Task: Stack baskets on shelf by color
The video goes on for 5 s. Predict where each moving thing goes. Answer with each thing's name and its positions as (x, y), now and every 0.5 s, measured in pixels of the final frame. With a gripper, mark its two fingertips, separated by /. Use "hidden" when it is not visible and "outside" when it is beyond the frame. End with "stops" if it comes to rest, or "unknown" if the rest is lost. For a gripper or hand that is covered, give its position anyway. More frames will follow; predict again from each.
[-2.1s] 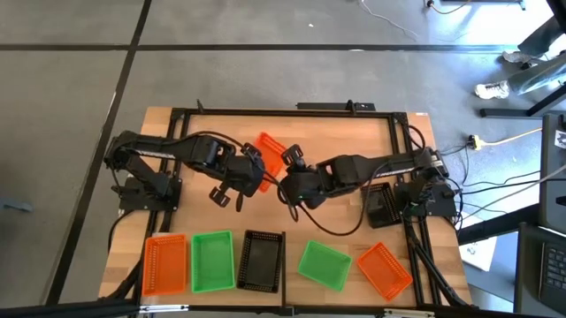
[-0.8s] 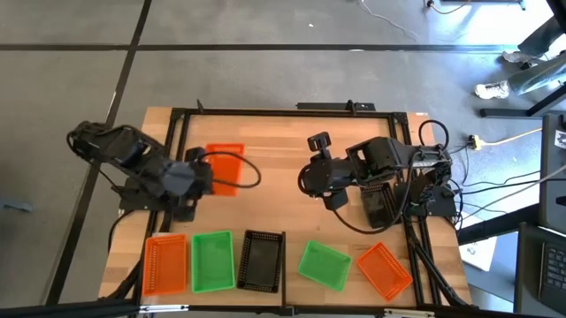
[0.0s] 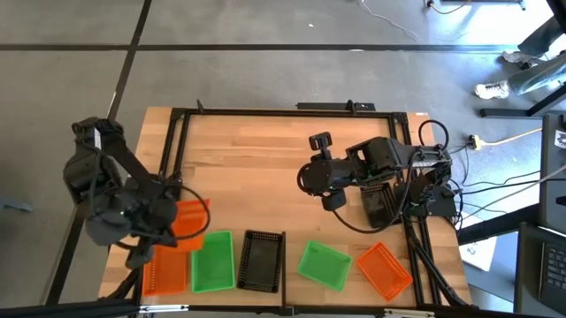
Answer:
orange plastic basket: (185, 225) (164, 242) (161, 246) (162, 249) (163, 251) (164, 253) (165, 252) (166, 260) stops
robot's left gripper: (178, 246)/(178, 246) (155, 260)/(155, 260) (151, 264)/(151, 264) (153, 271)/(153, 271) (154, 271)/(154, 271) (153, 271)/(153, 271) (152, 270)/(152, 270) (151, 268)/(151, 273) (154, 273)/(153, 278) (189, 230)/(189, 236) (204, 206)/(204, 212)
robot's right gripper: (308, 173)/(307, 167) (303, 173)/(302, 166) (300, 167)/(300, 160) (300, 166)/(300, 159) (300, 166)/(300, 159) (300, 166)/(299, 159) (299, 166)/(298, 159) (298, 165)/(298, 159) (298, 166)/(298, 159) (325, 176)/(325, 169) (347, 222)/(347, 216)

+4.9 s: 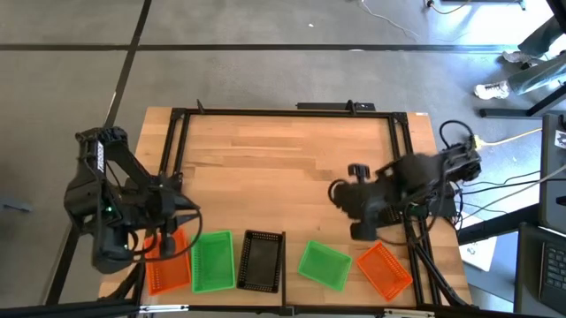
green plastic basket: (325, 265) (325, 265) (325, 265) (324, 264) (323, 264) (321, 265) (319, 259) (323, 238) (320, 207) (297, 182) (274, 157)
robot's left gripper: (201, 210)/(202, 215) (208, 199)/(209, 205) (208, 201)/(209, 206) (208, 201)/(209, 206) (208, 201)/(209, 206) (208, 201)/(209, 207) (207, 204)/(208, 210) (207, 204)/(208, 210) (208, 200)/(209, 206) (217, 164)/(220, 170) (226, 147)/(230, 152)
robot's right gripper: (343, 212)/(342, 205) (337, 248)/(338, 242) (334, 254)/(335, 249) (333, 255)/(333, 250) (327, 254)/(328, 250) (325, 254)/(326, 249) (321, 248)/(321, 248) (327, 227)/(327, 227) (331, 187)/(331, 187) (309, 138)/(309, 138) (282, 128)/(282, 128)

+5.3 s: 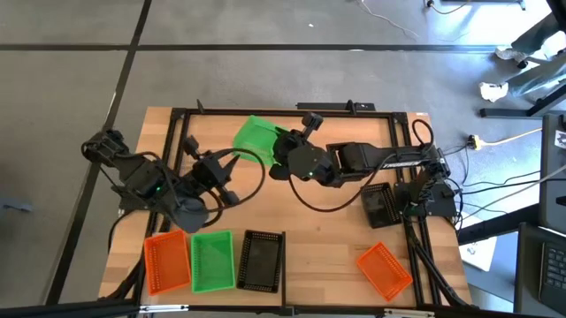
green plastic basket: (261, 141) (260, 141) (259, 141) (261, 144) (262, 155) (247, 172) (233, 193) (223, 228) (214, 264) stops
robot's left gripper: (237, 149)/(240, 154) (238, 143)/(242, 148) (240, 132)/(244, 137) (243, 131)/(244, 132) (246, 136)/(246, 136) (237, 134)/(237, 134) (222, 167)/(222, 167) (207, 217)/(207, 217) (212, 237)/(212, 237) (210, 235)/(210, 235) (208, 234)/(208, 241)
robot's right gripper: (276, 128)/(276, 128) (276, 130)/(276, 130) (274, 132)/(274, 132) (273, 134)/(273, 134) (267, 142)/(271, 135) (266, 155)/(270, 145) (278, 156)/(283, 147) (283, 152)/(289, 144) (284, 151)/(290, 142) stops

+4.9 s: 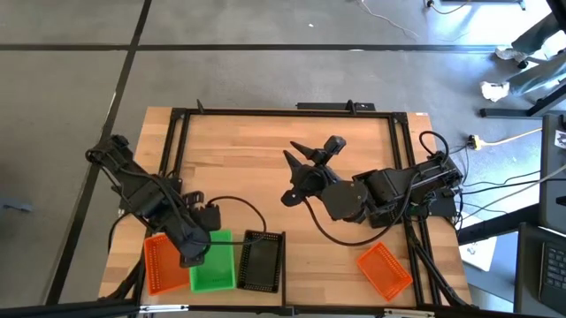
black plastic basket: (380, 205) (380, 205) (380, 205) (380, 205) (380, 205) (380, 205) (380, 205) (370, 200) (344, 183) (308, 180) (291, 191)
robot's left gripper: (210, 233)/(210, 238) (205, 236)/(205, 242) (214, 209)/(215, 215) (218, 182)/(220, 188) (219, 182)/(221, 188) (220, 179)/(222, 185) (220, 179)/(222, 185) (220, 179)/(222, 185) (220, 179)/(222, 185) (220, 179)/(222, 185) (221, 174)/(223, 180)
robot's right gripper: (285, 150)/(291, 142) (294, 144)/(301, 135) (309, 155)/(313, 145) (341, 183)/(345, 177) (360, 191)/(367, 187) (363, 208)/(369, 205) (360, 209)/(366, 207) (356, 208)/(356, 208) (338, 195)/(338, 195) (310, 203)/(310, 203) (302, 204)/(302, 204)

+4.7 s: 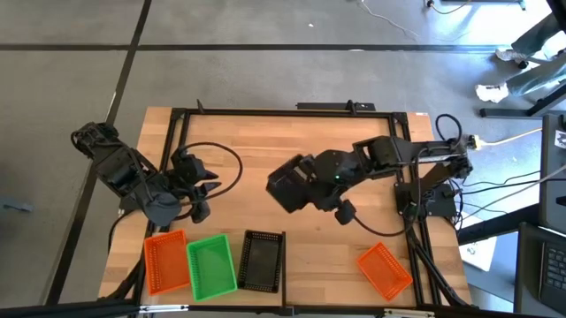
black plastic basket: (293, 184) (289, 196) (273, 201) (267, 189) (268, 170) (270, 168) (271, 166) (273, 164) (273, 165) (271, 167) (264, 171)
robot's left gripper: (220, 178)/(222, 183) (221, 174)/(223, 180) (221, 174)/(223, 180) (226, 182)/(228, 188) (244, 174)/(247, 180) (250, 165)/(253, 171) (249, 156)/(253, 162) (250, 154)/(253, 159) (253, 157)/(253, 157) (253, 158)/(253, 158) (247, 164)/(247, 164)
robot's right gripper: (304, 203)/(304, 203) (300, 206)/(300, 206) (283, 214)/(283, 214) (272, 201)/(272, 201) (276, 178)/(276, 178) (276, 178)/(276, 178) (276, 175)/(276, 175) (277, 175)/(277, 175) (276, 176)/(276, 176) (276, 179)/(273, 176) (276, 185)/(272, 181)

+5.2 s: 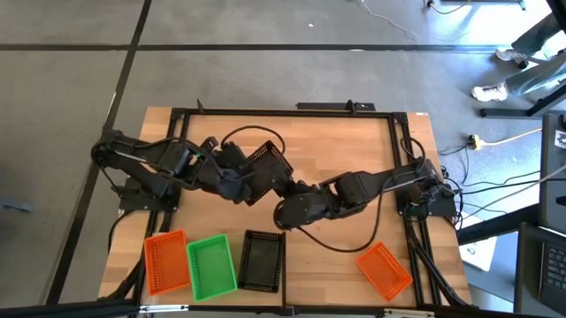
black plastic basket: (263, 173) (255, 191) (252, 216) (258, 247) (260, 259) (257, 252) (261, 256) stops
robot's left gripper: (244, 165)/(244, 165) (238, 171)/(238, 171) (231, 205)/(231, 205) (241, 250)/(241, 250) (245, 263)/(245, 263) (235, 253)/(235, 253) (242, 257)/(244, 258) (241, 260)/(243, 262) (242, 259)/(245, 261) (245, 256)/(250, 258) (248, 264)/(252, 266)
robot's right gripper: (274, 188)/(270, 183) (277, 188)/(274, 182) (300, 165)/(300, 157) (315, 147)/(317, 139) (312, 162)/(312, 154) stops

